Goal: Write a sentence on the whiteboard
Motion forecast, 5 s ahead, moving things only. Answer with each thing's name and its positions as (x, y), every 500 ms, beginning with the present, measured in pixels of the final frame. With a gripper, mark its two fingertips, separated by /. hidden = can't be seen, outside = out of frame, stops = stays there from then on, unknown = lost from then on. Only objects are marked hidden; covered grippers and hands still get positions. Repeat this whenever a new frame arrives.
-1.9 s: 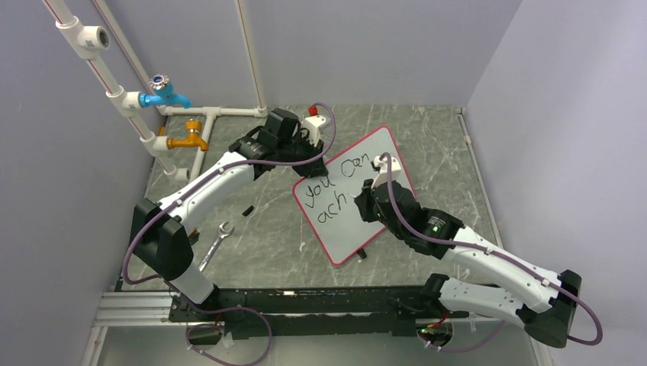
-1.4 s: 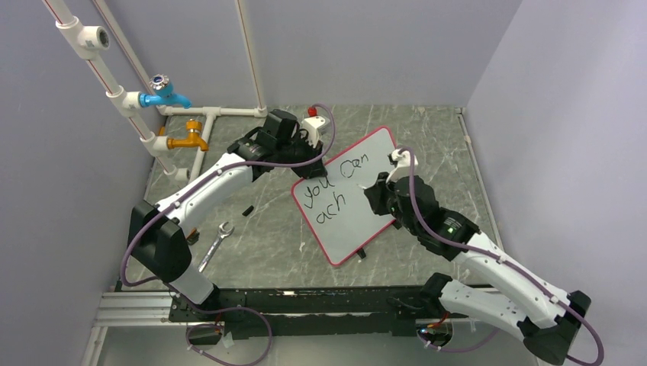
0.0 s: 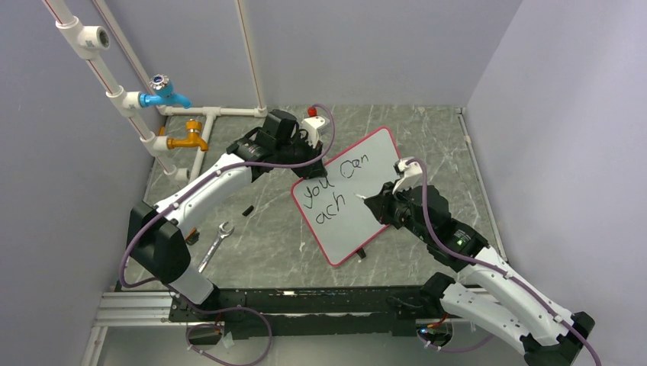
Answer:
white marker pen: (371, 201) (372, 201) (371, 201) (366, 199) (360, 197) (359, 200) (360, 206) (359, 198) stops
robot's right gripper: (367, 199)/(369, 198) (367, 200)/(370, 200) (368, 199)/(370, 199) (362, 198)/(364, 197) (356, 196)/(358, 195) (354, 196)/(356, 195) (356, 205)/(358, 204) (356, 197)/(358, 197) (351, 190)/(353, 190) (357, 191)/(359, 191) (359, 190)/(361, 190)

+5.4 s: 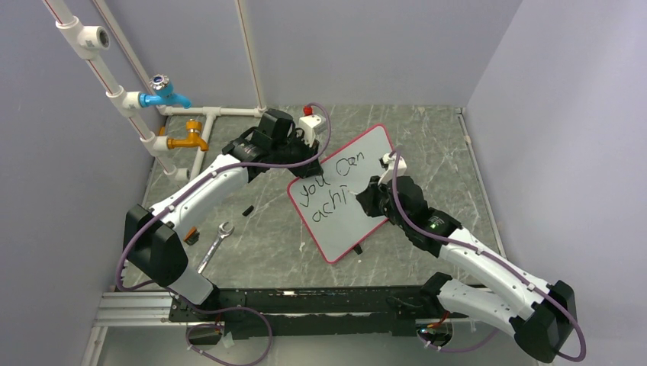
white marker pen: (363, 197) (367, 196) (366, 193) (363, 196) (362, 200) (371, 203) (373, 194) stops
robot's right gripper: (359, 195)/(361, 195) (364, 193)/(366, 193) (360, 191)/(363, 190) (355, 193)/(357, 193) (358, 198)/(360, 198) (367, 201)/(369, 201) (369, 188)/(371, 188) (369, 186)/(371, 186) (369, 188)/(371, 188) (372, 195)/(374, 195) (371, 193)/(374, 193)

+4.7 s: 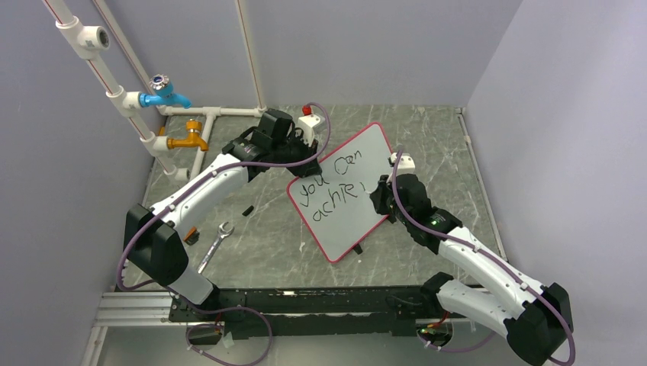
white marker pen: (377, 196) (377, 187) (378, 179) (384, 177) (383, 179) (385, 177) (385, 174) (381, 176) (381, 183) (388, 186) (395, 169)
robot's right gripper: (372, 195)/(374, 195) (371, 187)/(373, 187) (373, 177)/(375, 177) (380, 174)/(382, 174) (377, 178)/(379, 178) (381, 176)/(383, 176) (379, 172)/(381, 172) (375, 174)/(377, 174) (375, 182)/(378, 182) (382, 186)/(384, 186) (390, 164)/(392, 164)

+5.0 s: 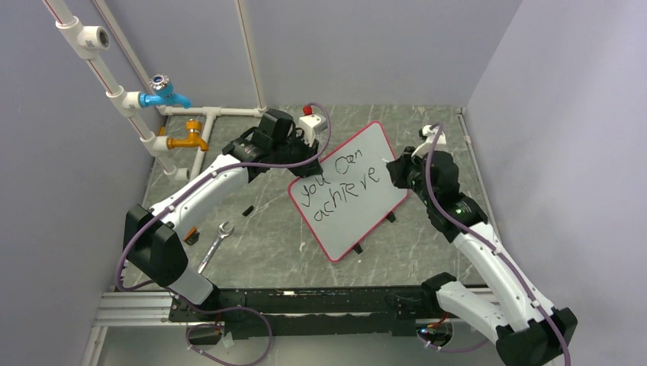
red-framed whiteboard: (350, 191) (348, 189) (342, 182) stops
white marker pen: (395, 168) (367, 200) (346, 228) (343, 228) (344, 228) (346, 229) (344, 222) (345, 218) (348, 220) (347, 214) (350, 211)
robot's left gripper: (320, 170)/(322, 171) (318, 168)/(319, 169) (308, 162)/(310, 163) stops
robot's right gripper: (389, 165)/(391, 165) (361, 199)/(363, 198) (340, 231)/(342, 230) (338, 227)/(340, 226) (340, 227)/(342, 226) (342, 230)/(344, 229) (337, 219)/(340, 218) (340, 217)/(342, 216) (344, 223)/(346, 222) (340, 212)/(342, 211) (345, 209)/(347, 208)

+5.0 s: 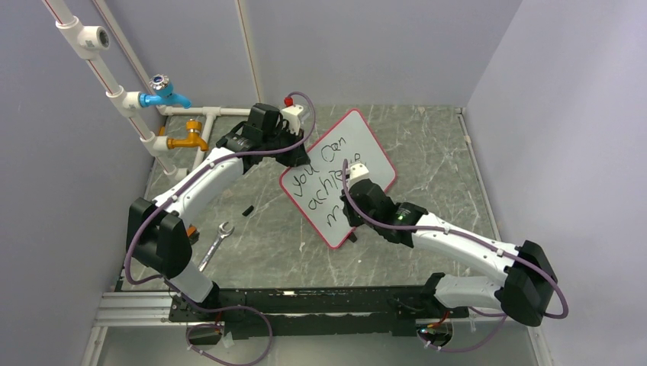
white marker pen: (350, 210) (357, 214) (365, 199) (358, 200) (356, 204) (358, 207) (361, 208) (358, 202) (357, 198) (362, 195) (361, 194)
robot's right gripper: (345, 210)/(348, 209) (352, 213)/(354, 212) (360, 198)/(362, 198) (352, 201)/(354, 200) (350, 202)/(352, 202) (352, 210)/(354, 209) (356, 208)/(358, 207) (353, 199)/(355, 199) (352, 196)/(354, 196) (358, 193)/(360, 192) (357, 194)/(359, 193)

